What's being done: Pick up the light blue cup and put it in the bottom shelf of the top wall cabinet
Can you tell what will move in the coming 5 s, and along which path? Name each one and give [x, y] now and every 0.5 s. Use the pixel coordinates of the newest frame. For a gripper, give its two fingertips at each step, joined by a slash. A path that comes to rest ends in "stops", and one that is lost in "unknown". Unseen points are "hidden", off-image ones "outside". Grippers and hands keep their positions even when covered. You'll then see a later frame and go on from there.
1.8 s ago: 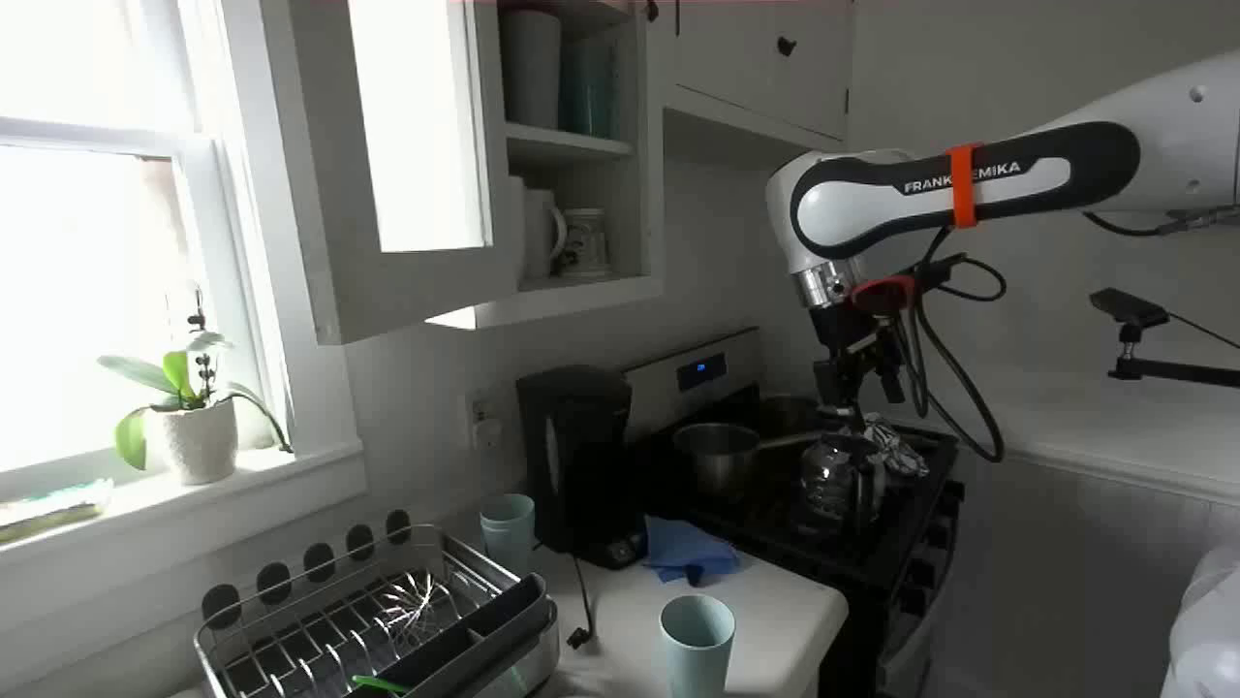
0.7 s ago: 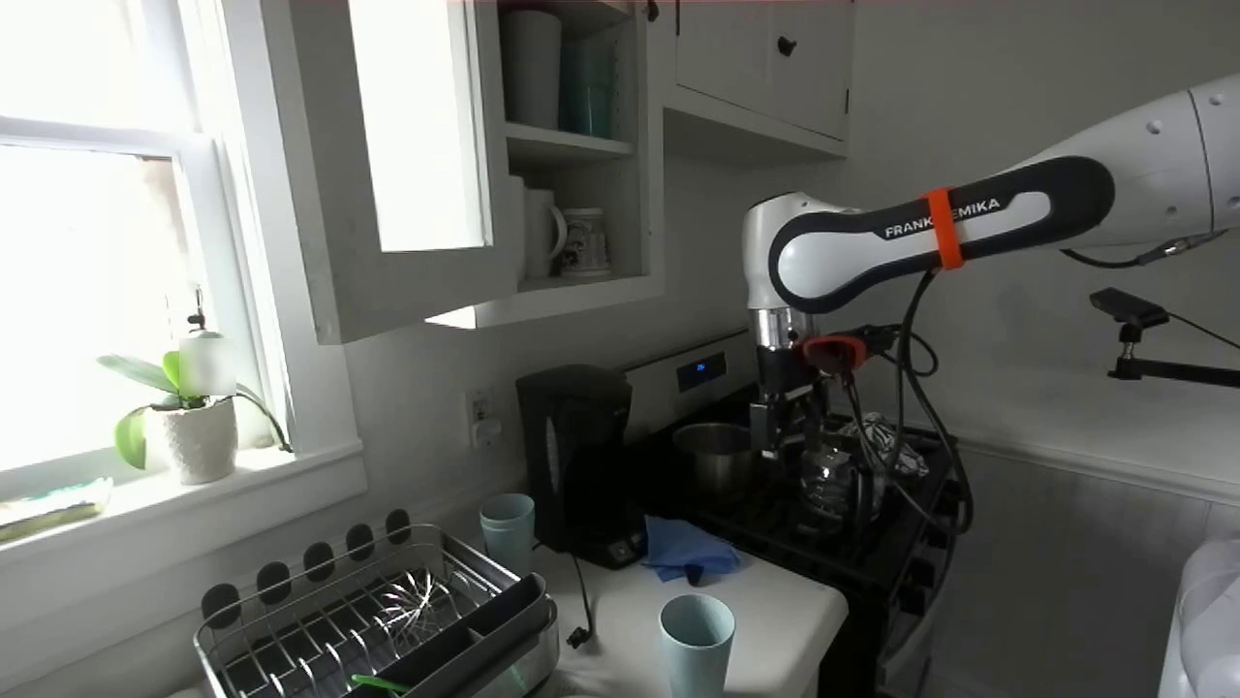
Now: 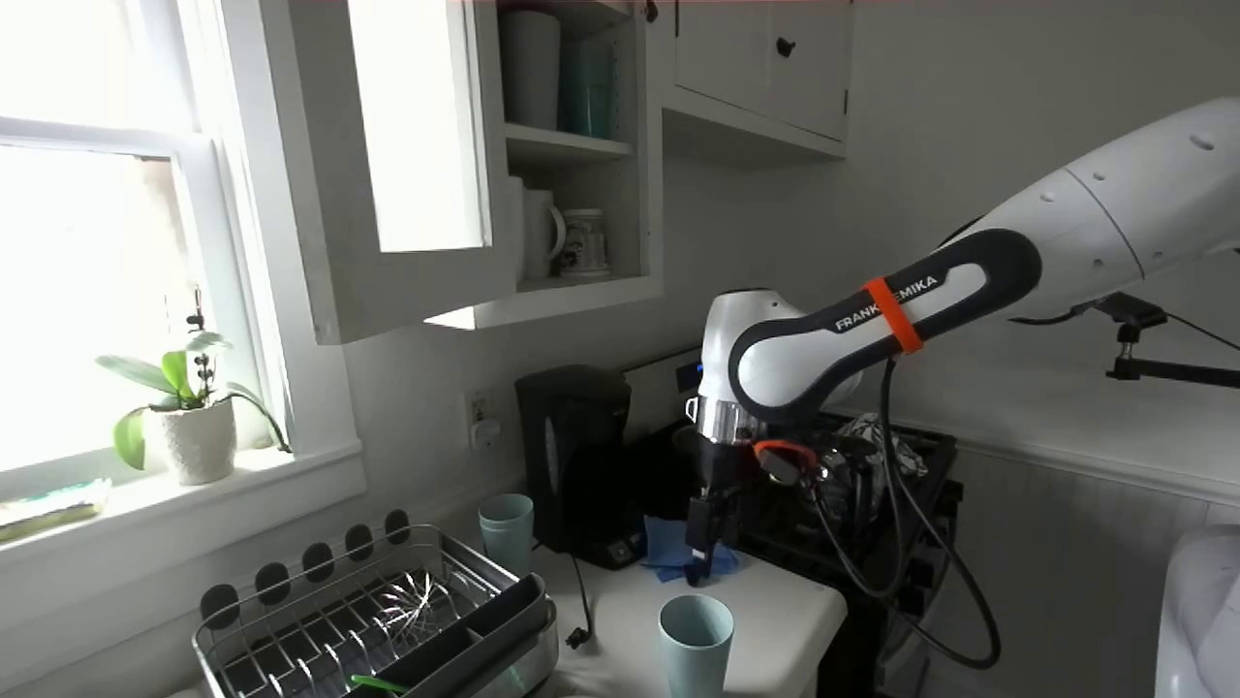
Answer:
light blue cup: [697, 653] [698, 653] [710, 650] [709, 637] [730, 572] [739, 486] [737, 474] [721, 402] [699, 322] [674, 267] [669, 246]
gripper: [727, 549]/[701, 576] [724, 589]/[709, 619] [719, 612]/[713, 625] [715, 602]/[714, 604] [737, 563]/[737, 565] [756, 456]/[755, 457] [754, 447]/[753, 447] [745, 378]/[743, 378] [727, 303]/[724, 303] [702, 253]/[700, 252] [702, 247]/[700, 246]

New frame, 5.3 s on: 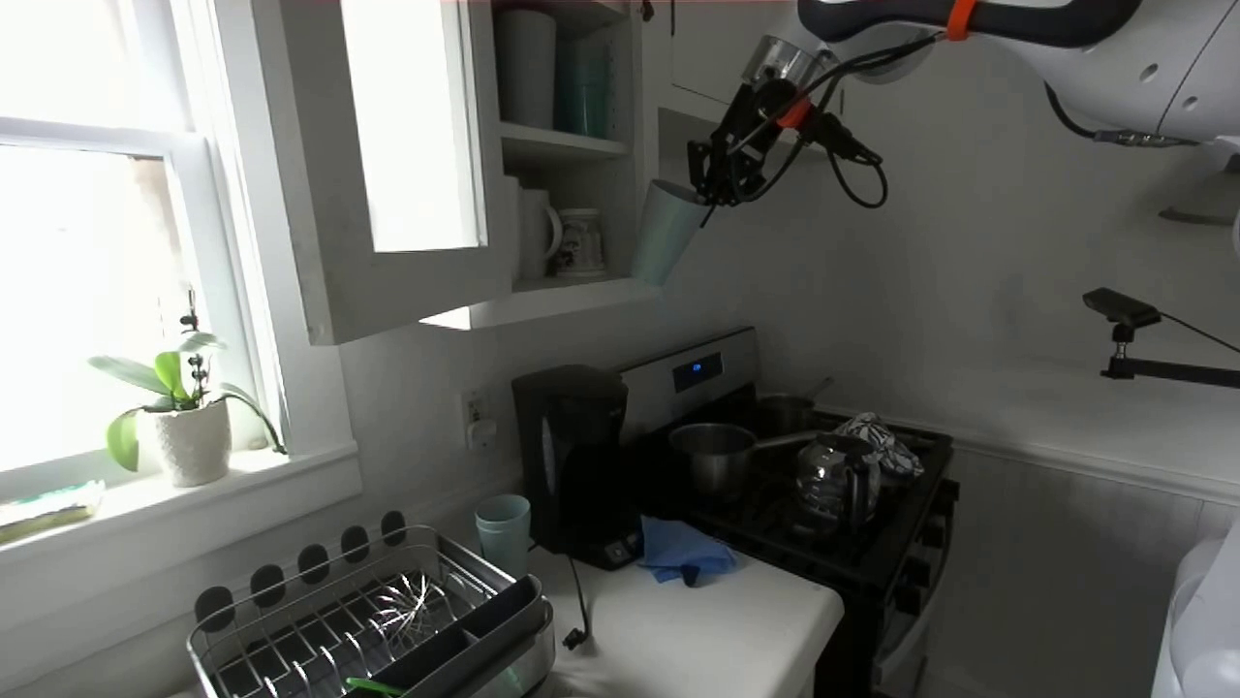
light blue cup: [668, 231] [648, 227] [627, 223] [621, 227] [618, 233] [612, 234] [605, 233] [595, 219] [597, 215] [603, 223] [606, 231]
gripper: [698, 226]/[696, 225] [669, 222]/[667, 221] [656, 221]/[653, 219] [650, 229]/[648, 228] [646, 231]/[644, 229] [645, 231]/[633, 222] [636, 231]/[618, 214] [621, 227]/[619, 225] [626, 218]/[625, 216] [632, 231]/[630, 229] [635, 239]/[620, 227]

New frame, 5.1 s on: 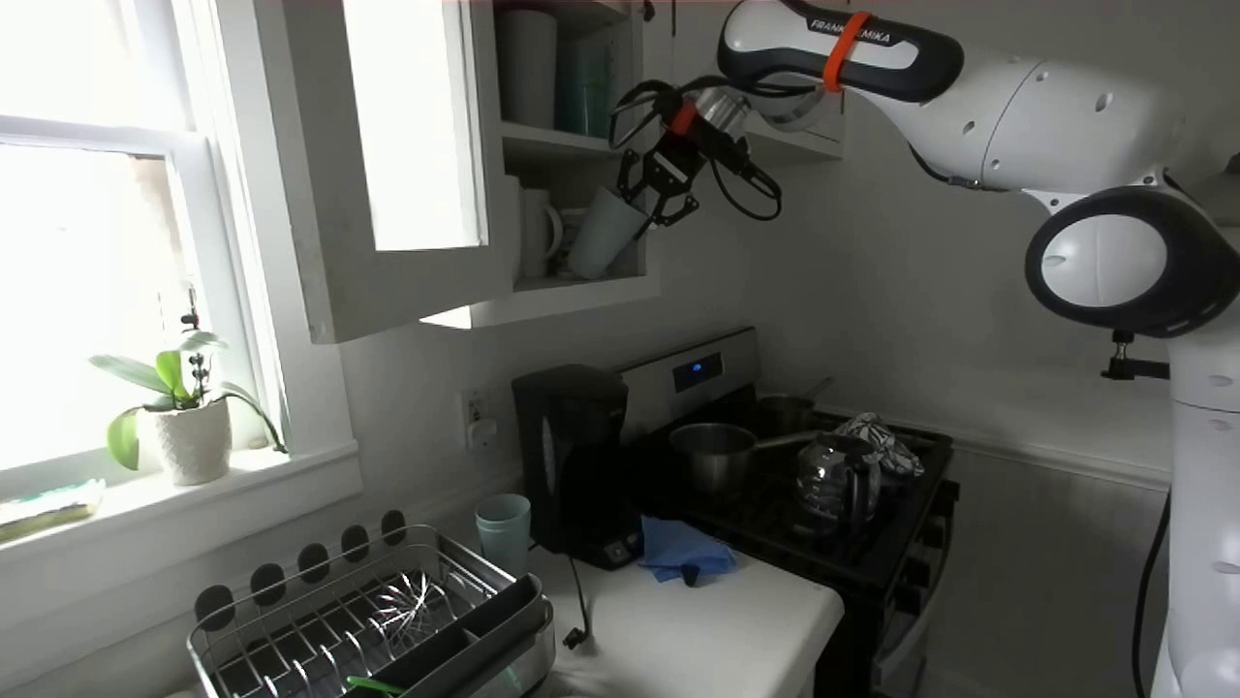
light blue cup: [606, 233] [595, 229] [601, 233] [597, 233] [593, 233] [585, 233] [579, 234] stops
gripper: [636, 240]/[616, 225] [622, 233]/[619, 231] [631, 235]/[605, 214] [636, 228]/[596, 190] [627, 227]/[588, 188] [618, 217]/[580, 175] [617, 217]/[579, 175] [619, 211]/[579, 169] [640, 202]/[597, 161] [657, 199]/[614, 162] [691, 187]/[653, 158]

